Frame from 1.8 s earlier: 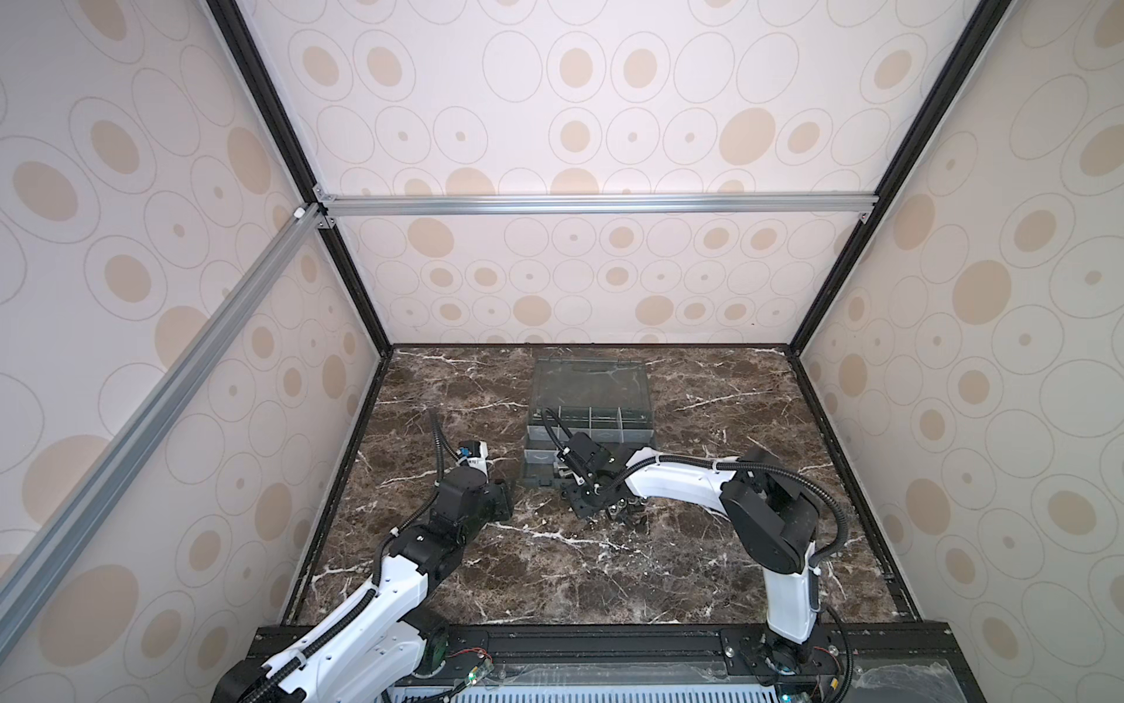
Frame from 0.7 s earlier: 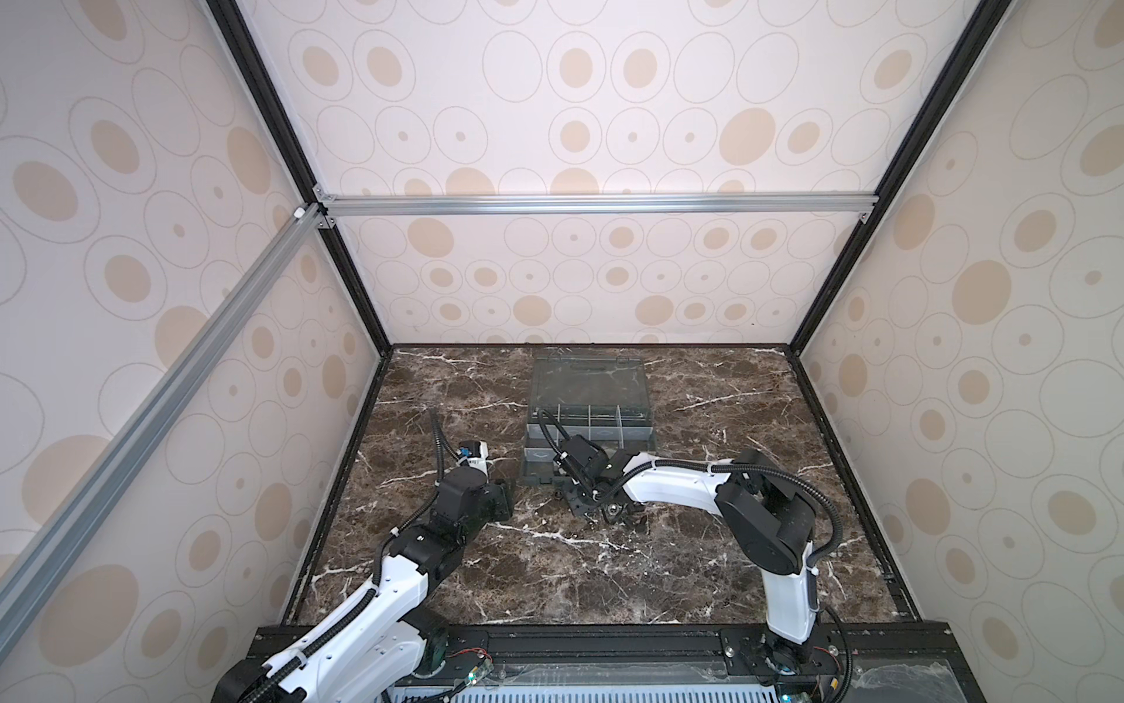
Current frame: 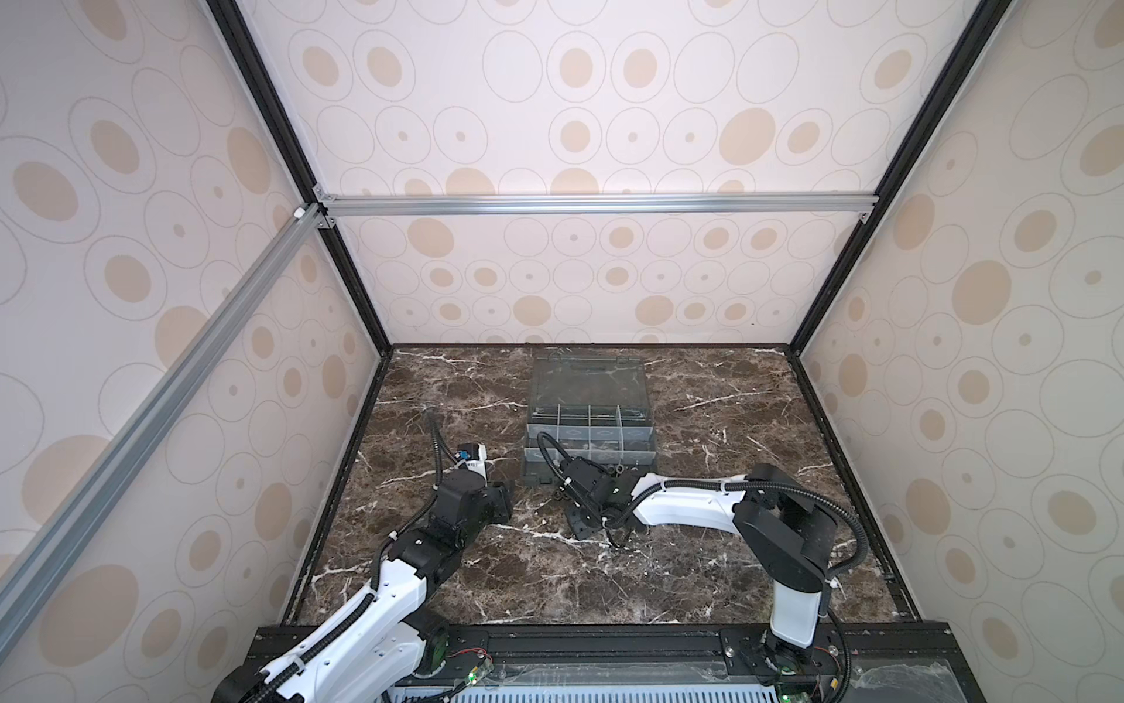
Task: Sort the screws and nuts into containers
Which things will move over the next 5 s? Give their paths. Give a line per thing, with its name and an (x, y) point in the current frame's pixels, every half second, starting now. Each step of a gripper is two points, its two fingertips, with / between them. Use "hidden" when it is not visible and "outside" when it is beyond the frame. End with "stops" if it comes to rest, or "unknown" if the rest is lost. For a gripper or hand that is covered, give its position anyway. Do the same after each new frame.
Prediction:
small black screw: (576, 531) (576, 531) (576, 531) (576, 531) (561, 497) (548, 458) (542, 447) hidden (541, 443) stops
left gripper: (502, 496)/(508, 513) (502, 496)/(508, 513) (502, 496)/(508, 513) (501, 496)/(506, 513) (499, 497)/(505, 514) (499, 497)/(504, 515) (500, 497)/(506, 515) (501, 497)/(506, 515) (504, 497)/(509, 515) (513, 502)/(517, 520) (528, 503)/(532, 518)
right gripper: (574, 531)/(585, 534) (573, 529)/(581, 533) (573, 529)/(580, 533) (573, 529)/(578, 533) (558, 495)/(564, 499) (546, 456)/(551, 460) (540, 445)/(546, 449) (539, 441)/(547, 446) (562, 452)/(571, 457) (601, 488)/(611, 494) (613, 500)/(624, 505)

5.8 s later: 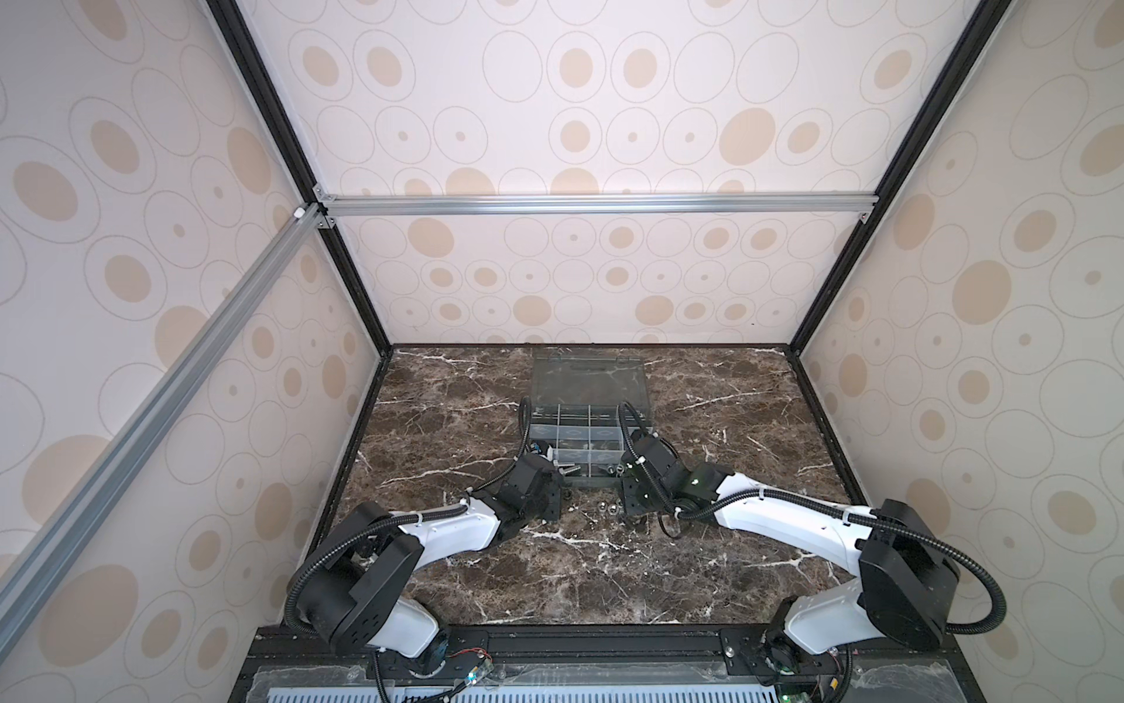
left gripper: (553, 503)/(557, 515) (557, 501)/(560, 513) (557, 503)/(558, 515) (551, 509)/(551, 521) (558, 507)/(557, 519) (563, 511)/(560, 520) (564, 513)/(560, 520) (564, 510)/(560, 517) (564, 505)/(560, 512) (559, 476)/(556, 485) (553, 441)/(551, 451)

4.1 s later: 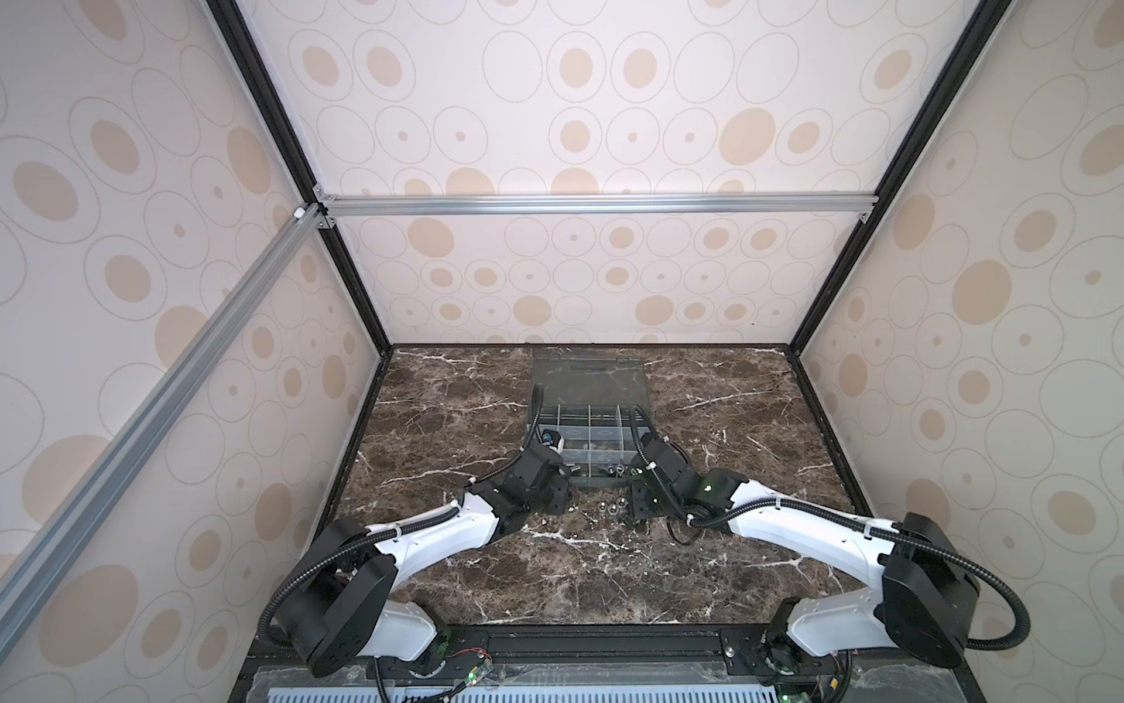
left gripper: (564, 504)/(560, 511) (558, 469)/(555, 478) (551, 434)/(550, 445) (535, 454)/(536, 466) (519, 473)/(521, 488) (508, 488)/(511, 504) (505, 495)/(508, 512) (502, 501)/(506, 519) stops
right gripper: (634, 517)/(645, 520) (634, 517)/(645, 520) (634, 517)/(645, 520) (614, 515)/(625, 519) (595, 513)/(605, 518) (578, 511)/(588, 516) (564, 510)/(575, 516) (553, 509)/(563, 514) (551, 509)/(561, 514) (555, 521)/(561, 525) (548, 521)/(554, 525)

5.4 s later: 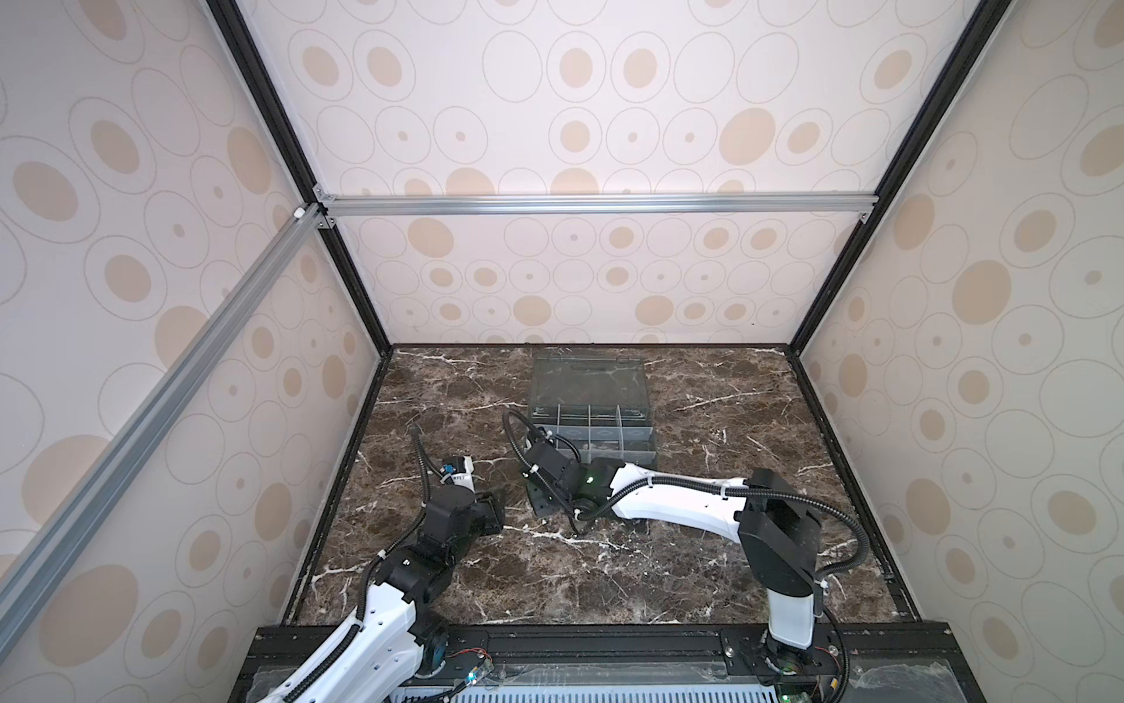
left gripper: (497, 506)/(501, 524) (497, 506)/(501, 524) (499, 506)/(503, 524) (501, 506)/(505, 524) (506, 506)/(509, 524) (541, 520)/(541, 538) (581, 513)/(578, 529) (603, 510)/(598, 525) (607, 510)/(602, 524) (602, 512)/(597, 525) (591, 522)/(585, 533)
right gripper: (537, 511)/(543, 515) (534, 451)/(540, 454) (538, 442)/(545, 446) (556, 453)/(566, 459) (608, 489)/(618, 494) (630, 506)/(641, 510) (652, 510)/(662, 513) stops

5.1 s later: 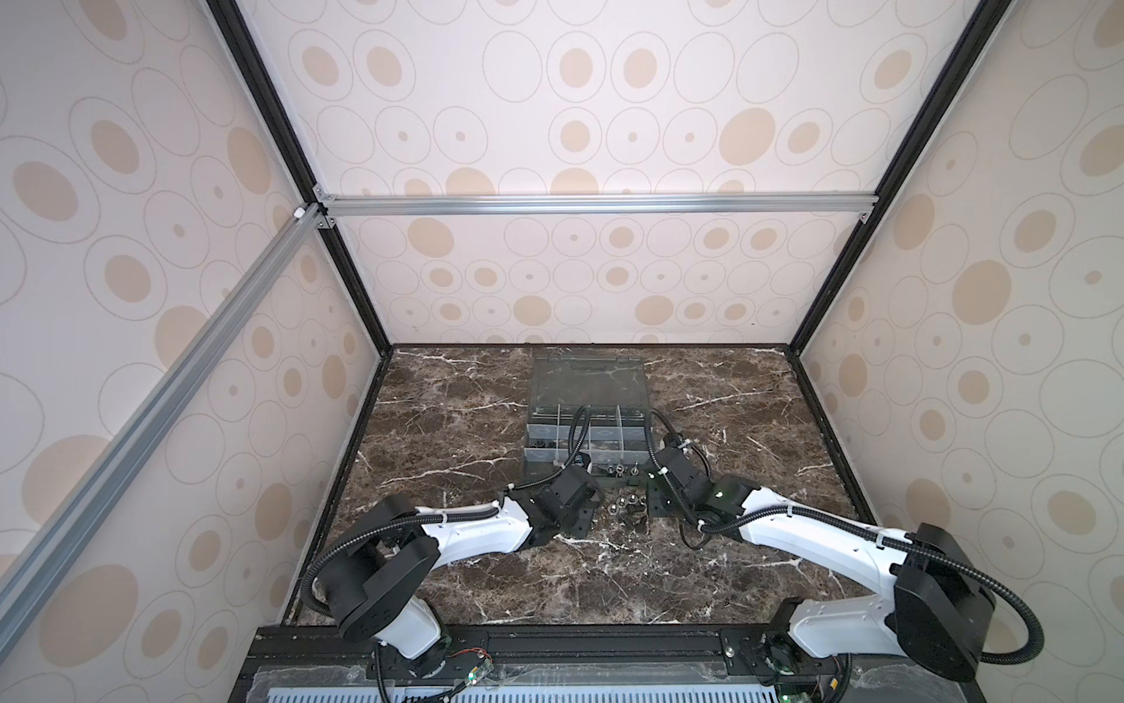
left gripper: (588, 524)/(583, 534) (592, 524)/(587, 534) (594, 525)/(588, 533) (594, 521)/(588, 528) (585, 497)/(580, 504) (570, 461)/(567, 468) (576, 448)/(573, 455) (579, 443)/(576, 452) (563, 456)/(560, 469) (543, 472)/(542, 490) (531, 485)/(531, 504)
right gripper: (650, 511)/(660, 515) (650, 511)/(660, 515) (651, 511)/(661, 515) (652, 511)/(663, 515) (653, 511)/(664, 515) (653, 511)/(664, 515) (653, 511)/(664, 515) (655, 511)/(665, 515) (639, 510)/(649, 514) (619, 510)/(630, 516) (605, 519)/(616, 524)

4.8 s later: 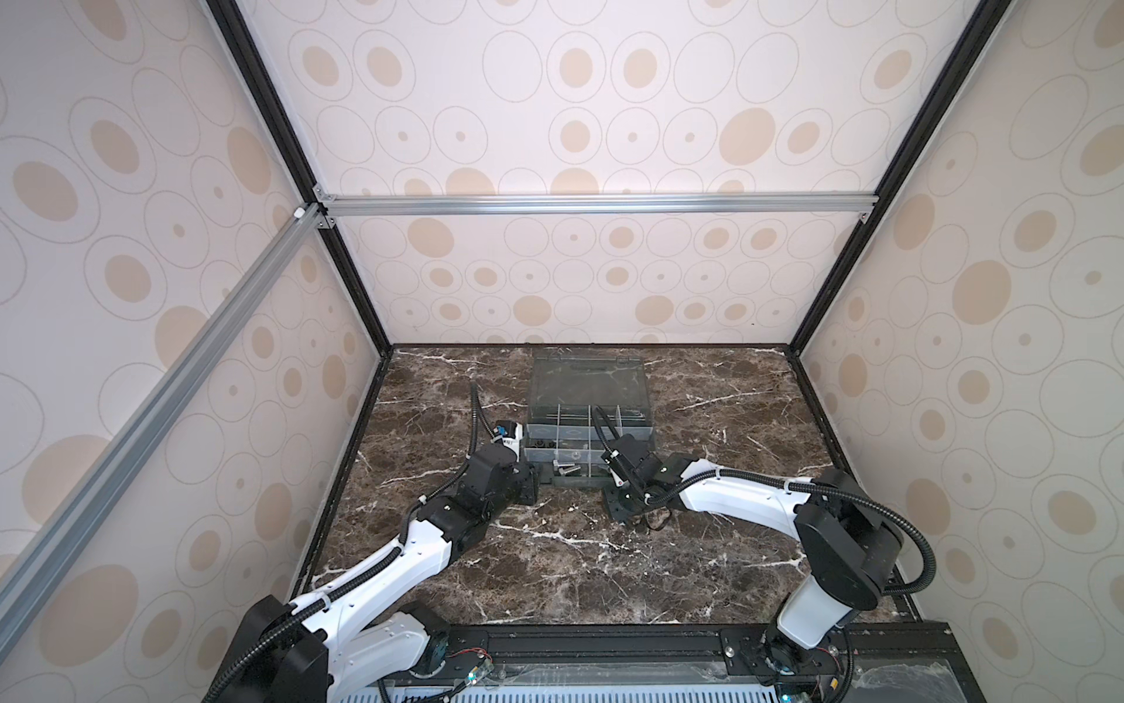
left gripper: (534, 482)/(534, 501) (529, 489)/(529, 508) (527, 492)/(527, 510) (526, 492)/(527, 510) (525, 492)/(527, 510) (525, 493)/(527, 511) (524, 497)/(525, 514) stops
right gripper: (611, 515)/(622, 520) (599, 524)/(609, 529) (588, 533)/(599, 538) (591, 528)/(602, 533) (593, 524)/(604, 529) (588, 525)/(599, 530) (591, 526)/(599, 532) (594, 528)/(600, 533) (591, 510)/(596, 514) (587, 478)/(592, 482) (577, 444)/(582, 447)

